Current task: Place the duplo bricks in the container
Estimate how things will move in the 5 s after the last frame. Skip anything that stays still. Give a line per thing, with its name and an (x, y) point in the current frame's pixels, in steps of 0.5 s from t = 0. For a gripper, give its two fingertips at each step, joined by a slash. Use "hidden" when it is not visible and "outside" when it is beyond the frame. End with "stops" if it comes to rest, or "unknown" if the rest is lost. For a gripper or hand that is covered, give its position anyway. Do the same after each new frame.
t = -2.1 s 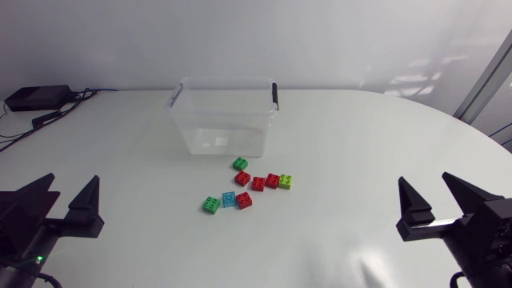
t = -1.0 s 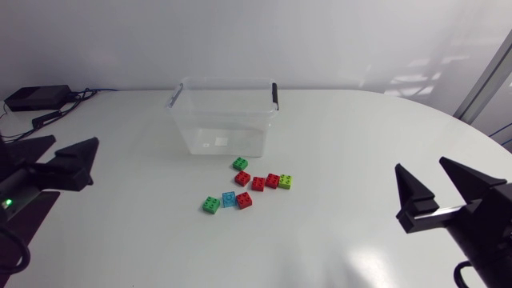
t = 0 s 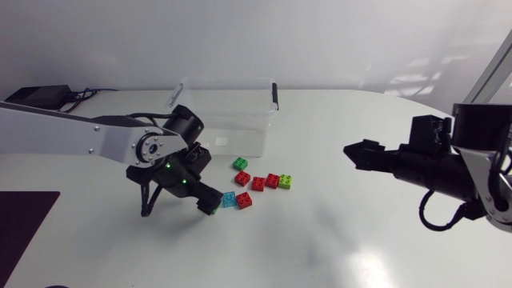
green duplo brick: (211, 205) hidden hidden hidden hidden hidden (225, 141) stops
lime duplo brick: (285, 182) (285, 182) (285, 182) (283, 175) (271, 143) (260, 110) (247, 83) (244, 112) (246, 133) stops
translucent blue duplo brick: (229, 199) (229, 199) (229, 199) (229, 199) (229, 199) (229, 199) (229, 199) (229, 199) (237, 198) (244, 198) (247, 197)
red duplo brick: (244, 200) (244, 200) (244, 200) (244, 200) (244, 200) (244, 200) (244, 200) (244, 200) (251, 203) (257, 206) (259, 208)
robot's left gripper: (190, 198)/(215, 214) (195, 204)/(217, 220) (208, 210)/(215, 216) (184, 142)/(193, 148) (197, 94)/(206, 98) (184, 76)/(212, 86) (194, 160)/(213, 184) (219, 193)/(229, 222) (230, 198)/(234, 221) (238, 200)/(240, 209) (243, 196)/(246, 214)
robot's right gripper: (342, 150)/(372, 156) (318, 166)/(344, 163) (296, 189)/(313, 170) (279, 191)/(293, 171) (292, 187)/(297, 180) (280, 118)/(287, 110) (248, 92)/(256, 86) (247, 101)/(267, 86) (277, 163)/(298, 141) (277, 194)/(294, 173) (281, 192)/(298, 171)

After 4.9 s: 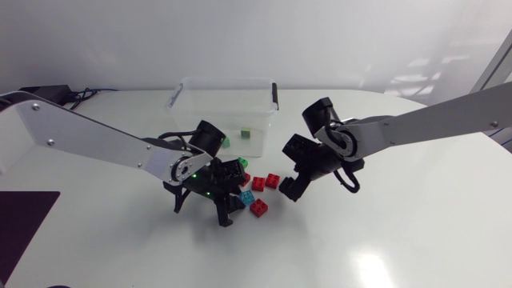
translucent blue duplo brick: (246, 198) (249, 197) (233, 192) (226, 170) (219, 149) (215, 131) (220, 130) (220, 130) (220, 130) (220, 130) hidden
red duplo brick: (272, 181) (272, 181) (272, 181) (276, 166) (280, 151) (278, 127) (258, 105) (245, 138) (242, 145) stops
robot's left gripper: (240, 199)/(243, 213) (245, 195)/(249, 212) (230, 195)/(233, 205) (194, 121)/(199, 131) (207, 93)/(214, 99) (189, 80)/(212, 92) (185, 136)/(207, 157) (198, 158)/(217, 182) (224, 167)/(240, 191) (231, 173)/(247, 195) (239, 176)/(249, 189)
robot's right gripper: (280, 193)/(297, 171) (281, 190)/(298, 169) (274, 183)/(291, 163) (267, 189)/(282, 168) (276, 192)/(281, 184) (280, 133)/(288, 124) (253, 93)/(261, 87) (241, 105)/(259, 92) (259, 102)/(287, 83) (270, 181)/(294, 157) (261, 215)/(282, 190)

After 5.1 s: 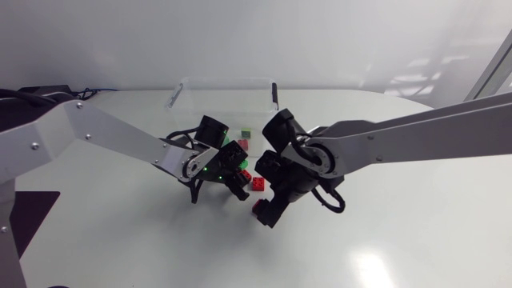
red duplo brick: (244, 177) (220, 174) (212, 122) (204, 94) (201, 146) (197, 146) hidden hidden hidden hidden hidden
red duplo brick: (261, 208) (261, 208) (262, 203) (263, 186) (263, 129) (258, 102) (258, 117) (258, 129) stops
green duplo brick: (240, 164) (240, 164) (240, 164) (240, 164) (240, 164) (240, 164) (240, 164) (240, 164) (240, 164) (229, 155) (209, 134)
robot's left gripper: (241, 178)/(248, 186) (217, 177)/(224, 185) (196, 117)/(204, 125) (205, 85)/(214, 90) (195, 84)/(219, 95) (180, 105)/(209, 125) (205, 151)/(227, 173) (226, 164)/(246, 181) (228, 165)/(249, 180) (235, 168)/(242, 173) (201, 140)/(210, 146)
robot's right gripper: (260, 217)/(281, 193) (254, 218)/(274, 195) (257, 218)/(268, 204) (266, 197)/(274, 188) (265, 127)/(275, 120) (255, 96)/(264, 91) (249, 101)/(269, 91) (269, 109)/(298, 93) (273, 176)/(298, 155) (264, 205)/(280, 180) (256, 199)/(267, 173)

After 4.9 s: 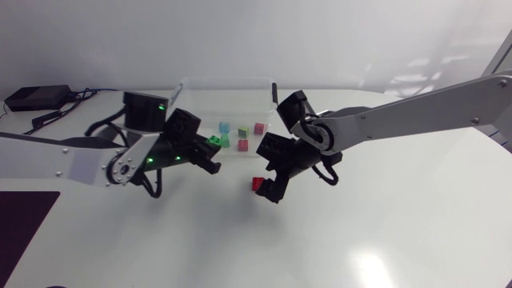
green duplo brick: (214, 142) (192, 103) (188, 78) (205, 96) (209, 130) (208, 138) stops
red duplo brick: (258, 184) (257, 188) (257, 191) (258, 193) (258, 193) hidden (248, 186) (247, 187) (244, 181) (244, 131) (247, 71)
robot's left gripper: (211, 147)/(220, 153) (178, 119)/(188, 124) (185, 75)/(195, 78) (204, 83)/(212, 86) (192, 83)/(215, 90) (125, 30)/(161, 40) (99, 53)/(138, 65) (94, 63)/(133, 76) (82, 64)/(123, 79) (92, 104)/(129, 117) (86, 124)/(126, 137)
robot's right gripper: (257, 196)/(269, 170) (253, 203)/(261, 181) (262, 195)/(264, 190) (263, 177)/(271, 163) (253, 214)/(268, 192) (247, 196)/(263, 174) (248, 197)/(258, 173) (249, 200)/(257, 177) (251, 195)/(254, 187) (247, 137)/(253, 128) (249, 79)/(257, 73)

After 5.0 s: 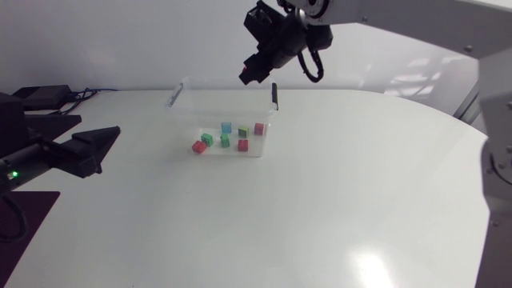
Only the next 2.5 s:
red duplo brick: (242, 145) (223, 149) stops
red duplo brick: (247, 71) (250, 137) stops
robot's left gripper: (86, 124)/(126, 137) (83, 135)/(124, 147) (65, 147)/(111, 157) (49, 153)/(101, 164) (48, 164)/(100, 172) (62, 175)/(108, 179)
robot's right gripper: (249, 79)/(257, 73) (250, 94)/(274, 78) (345, 108)/(383, 90) (414, 136)/(466, 124) (423, 158)/(477, 150) (410, 173)/(459, 171)

